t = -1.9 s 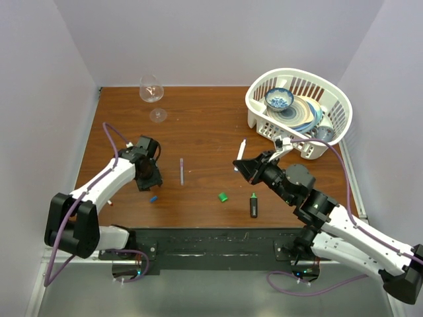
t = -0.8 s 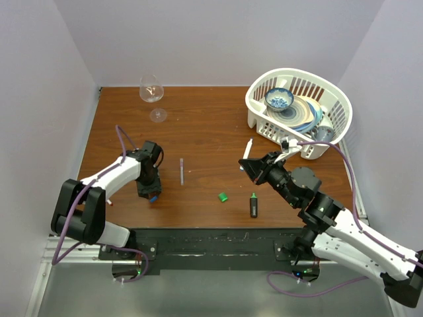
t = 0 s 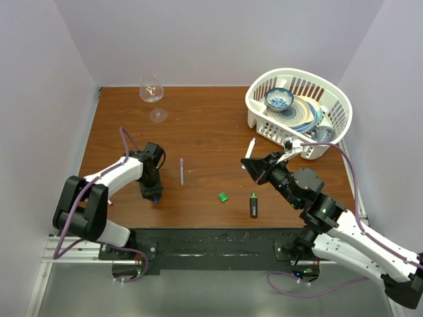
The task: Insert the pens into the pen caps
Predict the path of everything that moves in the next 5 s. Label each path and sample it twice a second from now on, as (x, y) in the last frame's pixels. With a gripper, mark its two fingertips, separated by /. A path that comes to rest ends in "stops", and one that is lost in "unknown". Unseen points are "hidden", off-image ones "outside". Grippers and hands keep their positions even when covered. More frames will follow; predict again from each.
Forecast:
white marker pen: (249, 154) (249, 155) (250, 155) (223, 169) (200, 181) (196, 175) (194, 173) (195, 175) (195, 174) (194, 174) (193, 177)
blue pen cap: (155, 200) (156, 199) (157, 197) (173, 169) (190, 145) (191, 151) (192, 155) (192, 159) stops
robot's left gripper: (153, 199)/(158, 198) (152, 198)/(155, 197) (154, 196)/(156, 196) (171, 167)/(172, 167) (188, 140)/(189, 140) (190, 145)/(190, 145) (190, 148)/(191, 148) (191, 155)/(192, 155) (190, 150)/(194, 153) (192, 147)/(193, 151) (193, 157)/(193, 157)
robot's right gripper: (243, 158)/(244, 158) (245, 158)/(246, 158) (246, 160)/(246, 160) (222, 175)/(222, 174) (198, 189)/(198, 188) (193, 181)/(194, 180) stops

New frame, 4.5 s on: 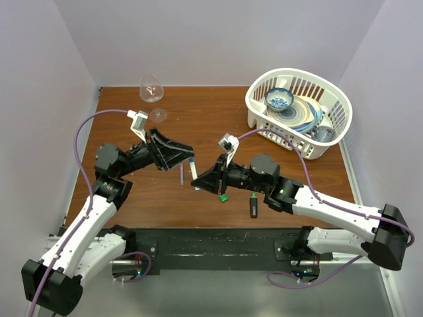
white marker pen: (194, 174) (192, 177) (191, 176) (193, 176) (194, 176) (195, 175) (198, 170) (204, 174) (197, 172) (194, 176) (194, 179)
blue pen cap: (191, 158) (189, 158) (185, 159) (186, 159) (188, 159) (189, 158) (195, 153) (208, 157) hidden hidden (192, 168)
robot's left gripper: (192, 148)/(194, 152) (192, 159)/(192, 159) (187, 160)/(187, 160) (190, 163)/(190, 163) (194, 162)/(194, 162) (194, 162)/(194, 162) (200, 155)/(200, 155) (209, 155)/(209, 155) (197, 156)/(197, 156) (194, 163)/(194, 163) (191, 167)/(194, 167)
robot's right gripper: (192, 181)/(193, 181) (191, 183)/(191, 183) (188, 181)/(188, 181) (189, 183)/(189, 182) (195, 181)/(195, 180) (194, 181)/(194, 180) (197, 176)/(197, 175) (220, 182)/(224, 171) (230, 186)/(239, 171) (228, 185)/(238, 172) (227, 184)/(238, 172)

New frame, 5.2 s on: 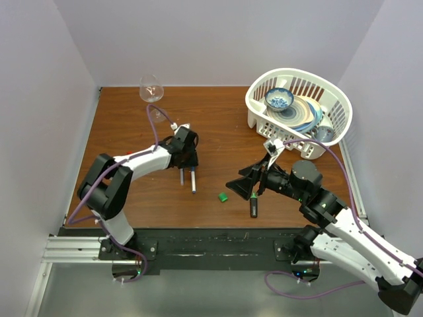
black highlighter with green tip: (254, 205) (254, 205) (254, 205) (254, 205) (252, 205) (242, 199) (226, 187) (225, 184) (224, 184) (224, 183) (224, 180)
robot's left gripper: (190, 164)/(196, 163) (149, 151)/(160, 145) (146, 164)/(158, 159) (163, 167)/(175, 165) (168, 164)/(180, 163) (191, 173)/(202, 174) (208, 176)/(217, 178) (215, 179)/(224, 180) (222, 179)/(226, 180) (229, 178)/(230, 179) (231, 176)/(232, 177)
robot's right gripper: (227, 183)/(238, 171) (230, 182)/(243, 172) (245, 188)/(263, 191) (252, 201)/(266, 204) (249, 208)/(258, 209) (238, 204)/(243, 204) (221, 190)/(226, 190) (220, 188)/(225, 187) (218, 188)/(222, 187) (216, 196)/(225, 192) (221, 195)/(224, 193)

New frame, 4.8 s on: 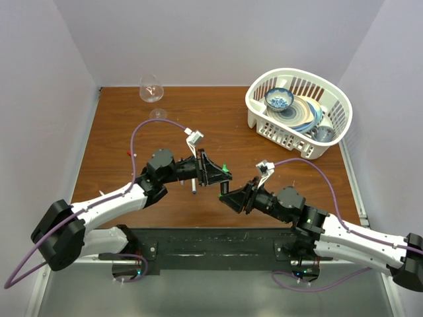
black highlighter with green tip: (224, 180) (224, 180) (225, 178) (225, 177) (209, 163) (187, 153) (178, 156) stops
green highlighter cap: (223, 197) (223, 197) (223, 197) (223, 197) (223, 197) (223, 197) (223, 197) hidden (227, 189) stops
robot's left gripper: (231, 176)/(232, 177) (232, 177)/(232, 178) (232, 178)/(232, 181) (231, 181)/(231, 182) (227, 172)/(228, 173) (190, 154)/(192, 154) (181, 157)/(182, 158) stops
robot's right gripper: (220, 197)/(224, 195) (221, 193)/(221, 193) (221, 192)/(222, 191) (222, 190)/(222, 190) (222, 198)/(227, 195) (227, 210)/(228, 210) (218, 206)/(219, 206) (218, 202)/(218, 201) (233, 188)/(234, 188) (226, 179)/(240, 183) (229, 182)/(239, 189)

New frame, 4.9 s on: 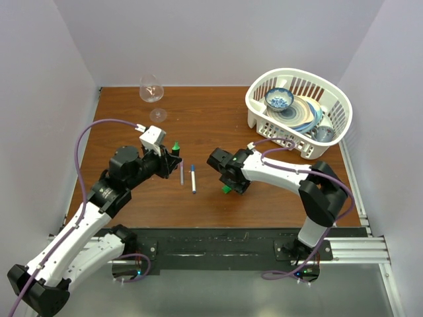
black highlighter with green tip: (175, 157) (175, 157) (175, 157) (176, 157) (176, 158) (177, 158) (185, 165) (193, 170) (195, 172) stops
robot's left gripper: (178, 157)/(180, 157) (178, 157)/(180, 158) (178, 157)/(180, 158) (178, 158)/(180, 158) (180, 158)/(181, 159) (180, 158)/(181, 159) (190, 171)/(191, 172) (199, 173)/(200, 174) (199, 175)/(200, 175) stops
robot's right gripper: (229, 182)/(239, 189) (226, 183)/(235, 191) (227, 186)/(233, 191) (228, 187)/(232, 189) (226, 188)/(230, 188) (225, 187)/(229, 187) (224, 171)/(229, 172) (208, 150)/(212, 151) (201, 145)/(206, 146) (197, 147)/(201, 147) (194, 160)/(199, 160)

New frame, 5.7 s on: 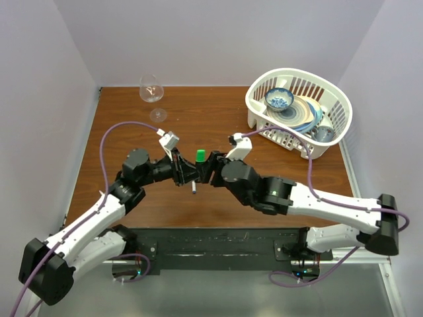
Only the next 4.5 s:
black highlighter with green tip: (200, 170) (196, 179) (194, 191) (192, 196) (193, 199) (196, 201) (196, 199) (193, 203) (192, 205) (195, 190)
green highlighter cap: (200, 156) (197, 168) (196, 182) (195, 186) (197, 190) (201, 191) (200, 189) (198, 194) (196, 197) (197, 182)
robot's left gripper: (204, 171)/(205, 172) (201, 182)/(202, 184) (199, 195)/(198, 198) (198, 198)/(198, 201) (200, 200)/(199, 202) (202, 202)/(202, 204) (201, 199)/(201, 201) (199, 204)/(199, 206) (198, 207)/(197, 209) (200, 197)/(200, 199)
robot's right gripper: (198, 166)/(212, 166) (202, 182)/(216, 168) (192, 186)/(201, 169) (191, 187)/(195, 177) (195, 188)/(195, 187) (196, 191)/(197, 190) (197, 190)/(198, 188) (196, 197)/(196, 195) (193, 202)/(194, 200) (195, 190)/(199, 186)

